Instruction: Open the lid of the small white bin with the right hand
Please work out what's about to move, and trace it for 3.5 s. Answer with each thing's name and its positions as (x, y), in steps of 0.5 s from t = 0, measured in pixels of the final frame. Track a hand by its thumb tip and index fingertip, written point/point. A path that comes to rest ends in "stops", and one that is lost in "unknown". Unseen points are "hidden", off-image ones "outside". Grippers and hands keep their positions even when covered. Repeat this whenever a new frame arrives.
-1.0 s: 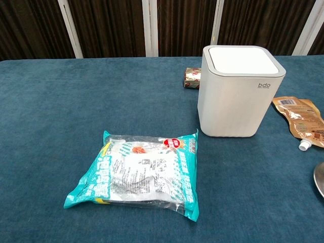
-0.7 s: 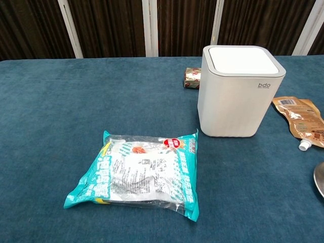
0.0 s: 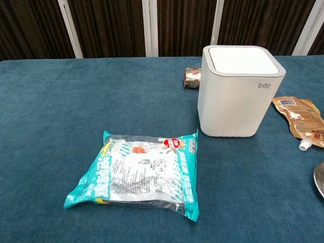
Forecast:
small white bin with hinged lid: (239, 90) (239, 90) (239, 90) (239, 90) (240, 91) (240, 85) (239, 75) (239, 75)
right robot hand: outside outside (322, 61)/(277, 38) (304, 75)/(262, 55) (297, 83)/(255, 66) (298, 86)/(257, 69) outside outside

